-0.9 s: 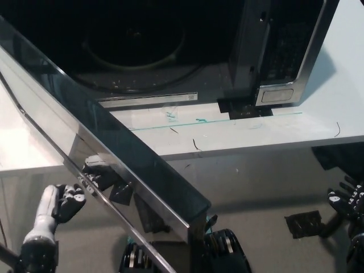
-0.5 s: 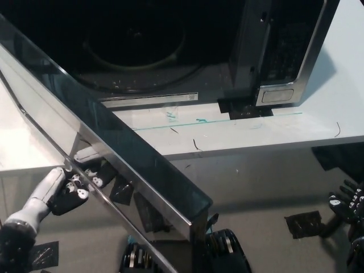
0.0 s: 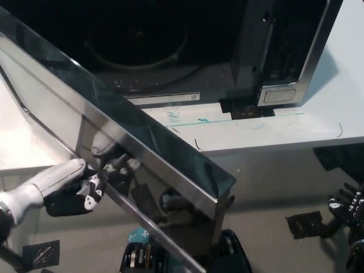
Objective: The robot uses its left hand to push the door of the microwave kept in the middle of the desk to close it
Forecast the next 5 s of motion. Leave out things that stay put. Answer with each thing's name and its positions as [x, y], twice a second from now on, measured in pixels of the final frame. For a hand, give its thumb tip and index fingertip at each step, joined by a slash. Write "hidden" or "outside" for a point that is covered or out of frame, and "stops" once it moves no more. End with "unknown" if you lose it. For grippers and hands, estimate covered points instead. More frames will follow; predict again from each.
microwave door: [112, 134] [117, 126] [136, 93] [137, 65] [138, 57] [135, 55] [130, 54] [135, 55] stops
left hand: [101, 183]/[90, 181] [123, 217]/[115, 204] [152, 149]/[146, 134] [140, 102]/[135, 91] [142, 82]/[136, 73] [140, 77]/[134, 67] [134, 99]/[128, 91] [100, 162]/[91, 163] [72, 197]/[64, 205] [53, 189]/[50, 197] [56, 192]/[64, 200]
right hand: [330, 196]/[340, 191] [332, 198]/[340, 192] [333, 204]/[338, 199] [337, 212]/[340, 207] [336, 219]/[340, 215] [336, 225]/[340, 218] [336, 224]/[341, 218] [338, 211]/[344, 206] [342, 207]/[348, 201] [341, 205]/[349, 200] [342, 201]/[347, 194]

